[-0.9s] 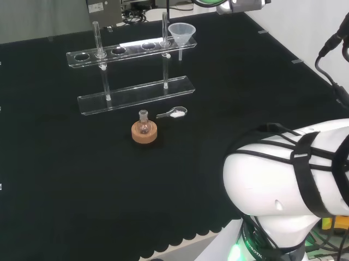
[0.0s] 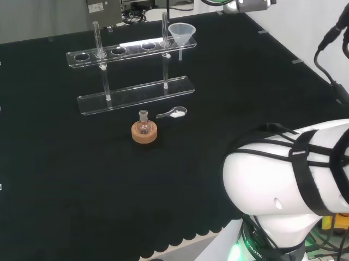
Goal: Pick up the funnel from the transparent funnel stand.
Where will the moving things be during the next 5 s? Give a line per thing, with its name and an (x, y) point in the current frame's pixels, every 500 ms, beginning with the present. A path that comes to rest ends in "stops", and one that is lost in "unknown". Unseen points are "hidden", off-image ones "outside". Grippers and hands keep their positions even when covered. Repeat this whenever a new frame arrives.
robot's hand: outside outside outside outside outside outside (180, 9) (178, 16) (180, 22) (179, 26) (177, 28)

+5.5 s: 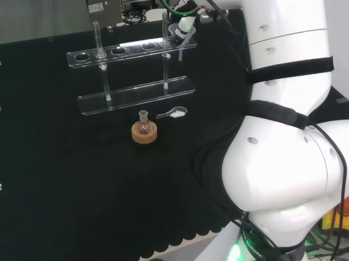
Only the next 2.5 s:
translucent plastic funnel: (182, 35) (182, 35) (182, 35) (182, 35) (181, 33) (183, 21)
robot's hand: (177, 30) (177, 32) (178, 32) (181, 32) (179, 35) (180, 23)

